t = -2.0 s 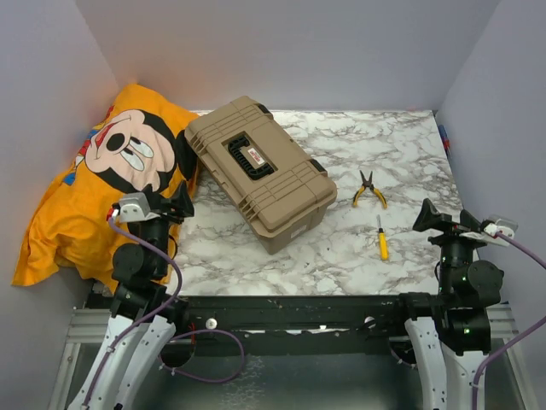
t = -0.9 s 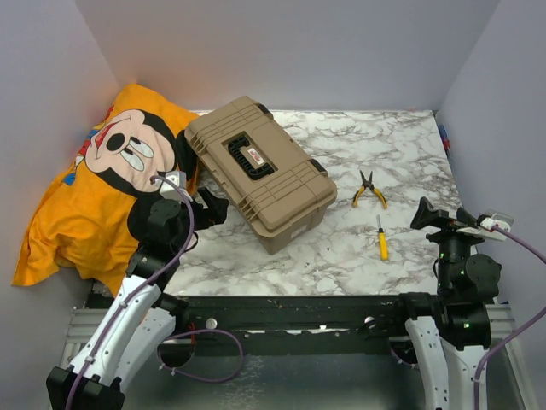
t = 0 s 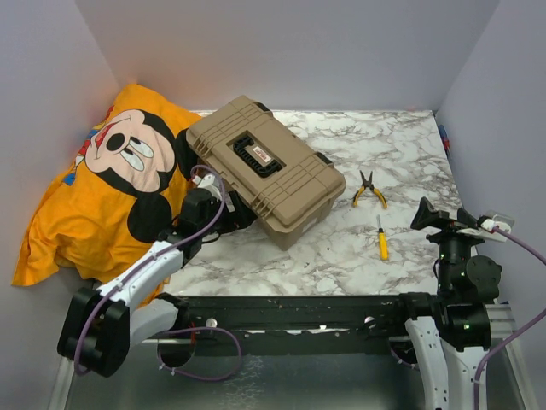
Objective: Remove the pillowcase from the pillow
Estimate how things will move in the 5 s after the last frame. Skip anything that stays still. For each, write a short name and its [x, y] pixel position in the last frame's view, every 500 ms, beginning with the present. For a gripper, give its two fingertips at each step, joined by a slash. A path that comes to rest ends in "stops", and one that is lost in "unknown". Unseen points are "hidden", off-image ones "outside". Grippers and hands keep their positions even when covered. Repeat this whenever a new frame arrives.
tan toolbox: [265, 170] [289, 150] [305, 123] [314, 112] stops
orange Mickey Mouse pillowcase: [120, 195] [120, 195] [120, 195] [120, 195] [120, 195] [120, 195] [120, 195] [126, 191] [139, 181] [196, 185] [247, 205]
robot's left gripper: [237, 218]/[257, 214] [280, 187]/[300, 185] [308, 153]/[329, 151] [330, 137]/[351, 136] [315, 131]/[338, 132] [235, 118]/[263, 115] [132, 165]/[158, 150] [122, 186]/[142, 170] [153, 168]/[153, 168] [225, 162]/[225, 162] [277, 185]/[283, 183]

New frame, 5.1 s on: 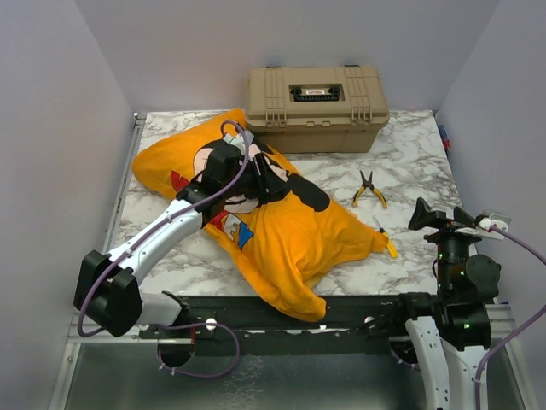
orange Mickey Mouse pillowcase: [258, 209] [258, 212] [258, 212] [259, 208] [261, 203] [232, 209] [203, 218] [219, 214] [235, 202] stops
yellow-handled screwdriver: [386, 239] [401, 234] stops
robot's left gripper: [275, 186]/[285, 183] [226, 178]/[248, 170] [188, 223]/[204, 207] [205, 230]/[215, 216] [222, 211]/[226, 206] [199, 181]/[199, 181] [168, 145]/[168, 145] [233, 155]/[234, 155] [232, 130]/[254, 129] [203, 171]/[228, 171] [210, 190]/[233, 192]
robot's right gripper: [421, 197]/[455, 205] [418, 196]/[452, 204] [416, 196]/[450, 203] [416, 196]/[449, 203] [415, 196]/[449, 203] [415, 196]/[449, 203] [415, 197]/[449, 203] [416, 197]/[450, 204] [413, 197]/[447, 203] [371, 189]/[399, 186] [317, 221]/[334, 215]

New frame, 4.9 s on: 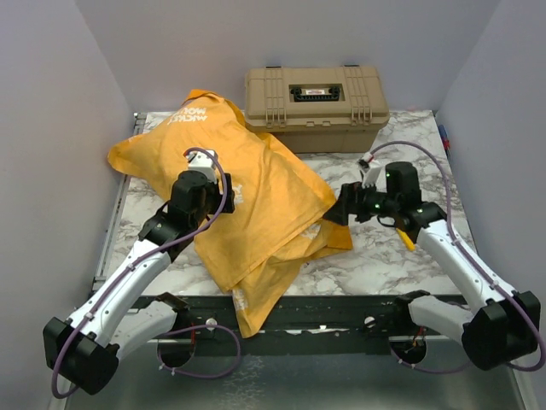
orange Mickey Mouse pillowcase: [235, 200] [232, 194] [223, 178] stops
robot's left gripper: [209, 190]/[232, 192] [207, 188]/[231, 190] [209, 189]/[232, 192] [229, 195]/[252, 203] [258, 196]/[282, 209] [260, 201]/[283, 215] [243, 188]/[266, 198] [214, 165]/[237, 171] [215, 171]/[236, 174] [221, 172]/[242, 175] [222, 173]/[243, 177]
robot's right gripper: [325, 215]/[343, 210] [306, 226]/[318, 223] [297, 181]/[297, 181] [301, 179]/[316, 176] [316, 187]/[341, 182] [327, 196]/[353, 191] [327, 199]/[352, 194] [311, 209]/[332, 200] [280, 192]/[300, 182] [270, 189]/[296, 183] [293, 211]/[319, 209]

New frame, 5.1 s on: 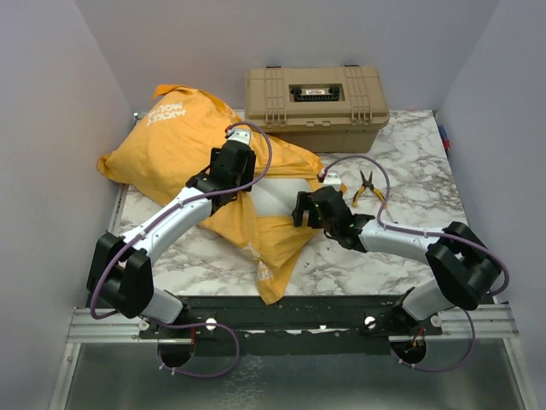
robot's left gripper: [222, 173]/[243, 176] [216, 172]/[237, 175] [212, 173]/[233, 175] [216, 174]/[237, 176] [216, 174]/[237, 177] [217, 175]/[238, 177] [218, 177]/[240, 179] [224, 172]/[248, 175] [233, 180]/[257, 184] [269, 218]/[292, 226] [267, 229]/[293, 240]
robot's right gripper: [296, 214]/[320, 213] [307, 217]/[325, 219] [311, 228]/[330, 229] [281, 207]/[298, 196] [255, 232]/[265, 218] [264, 277]/[272, 264] [274, 279]/[284, 269] [279, 259]/[299, 248] [290, 234]/[314, 228] [305, 244]/[324, 241] [304, 244]/[314, 243]

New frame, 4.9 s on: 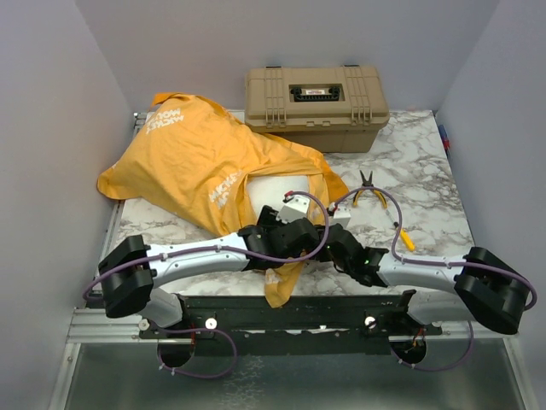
robot's left gripper: [267, 229]/[293, 239] [269, 233]/[290, 242] [282, 232]/[282, 232] [290, 218]/[290, 218] [291, 206]/[291, 206] [285, 185]/[285, 185] [276, 195]/[276, 195] [248, 232]/[248, 232] [253, 229]/[253, 229] [249, 227]/[249, 227] [220, 218]/[220, 218]
robot's right gripper: [305, 244]/[317, 243] [300, 247]/[307, 246] [299, 247]/[299, 247] [297, 245]/[297, 245] [295, 246]/[295, 246] [297, 245]/[297, 245] [303, 246]/[303, 246] [300, 240]/[305, 239] [294, 231]/[309, 222] [306, 220]/[310, 219] [333, 211]/[333, 211]

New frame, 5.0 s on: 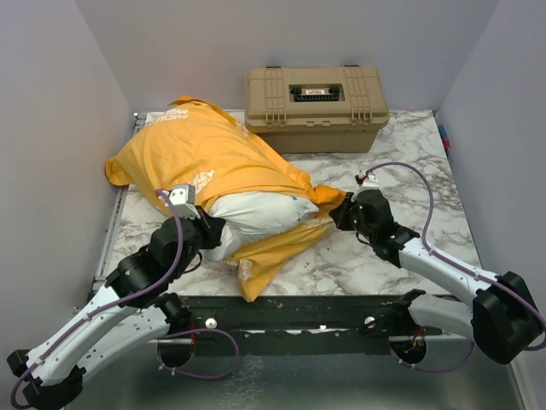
white pillow: [220, 183] [219, 184] [223, 188] [226, 191] [227, 192] [228, 192] [229, 192] [230, 193] [232, 192] [235, 190] [236, 189]
robot's left gripper: [221, 218]/[221, 218] [228, 221]/[228, 221] [244, 230]/[244, 230] [254, 235]/[254, 235] [274, 229]/[274, 229] [275, 231]/[275, 231] [280, 241]/[280, 241] [281, 243]/[281, 243] [283, 241]/[283, 241] [302, 212]/[304, 213] [297, 196]/[313, 200]
robot's right gripper: [333, 212]/[333, 212] [317, 211]/[317, 211] [310, 175]/[310, 175] [312, 177]/[317, 177] [326, 175]/[344, 173] [311, 196]/[327, 190] [292, 167]/[307, 162] [281, 163]/[297, 158] [303, 172]/[324, 162] [311, 214]/[329, 201] [312, 225]/[331, 214]

